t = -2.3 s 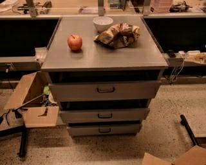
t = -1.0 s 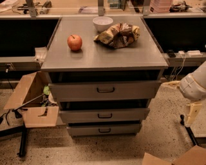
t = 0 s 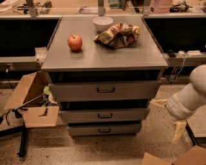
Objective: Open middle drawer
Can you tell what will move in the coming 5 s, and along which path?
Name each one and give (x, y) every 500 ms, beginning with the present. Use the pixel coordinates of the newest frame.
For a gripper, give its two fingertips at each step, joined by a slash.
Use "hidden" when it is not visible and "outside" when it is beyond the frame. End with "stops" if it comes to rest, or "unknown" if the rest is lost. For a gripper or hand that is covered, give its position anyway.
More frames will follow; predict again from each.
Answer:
robot gripper: (150, 102)/(174, 141) (139, 112)/(161, 151) (134, 115)/(154, 153) (132, 113)/(149, 150) (131, 111)/(145, 144) (129, 107)/(140, 139) (127, 106)/(137, 135) (126, 105)/(135, 134) (125, 105)/(133, 134) (125, 107)/(131, 130) (126, 109)/(128, 126)

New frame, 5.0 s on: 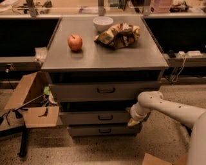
gray drawer with black handle: (105, 113) (105, 114) (105, 115) (105, 115) (105, 115) (105, 117) (105, 119) stops
robot gripper: (126, 109)/(128, 126) (126, 113)/(127, 122) (126, 110)/(131, 128) (125, 108)/(133, 136) (124, 112)/(132, 140) (125, 116)/(129, 134) (126, 121)/(127, 131) (127, 121)/(128, 131) (127, 121)/(128, 131) (126, 116)/(133, 140) (126, 116)/(136, 145)

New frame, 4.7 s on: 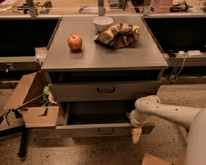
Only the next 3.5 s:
gray drawer with black handle: (105, 119) (105, 119) (105, 121) (106, 122) (106, 124) (106, 126) stops
robot gripper: (126, 114)/(135, 143) (127, 116)/(137, 146) (129, 121)/(137, 145) (132, 127)/(137, 142) (135, 131)/(138, 143) (136, 134)/(139, 145) stops

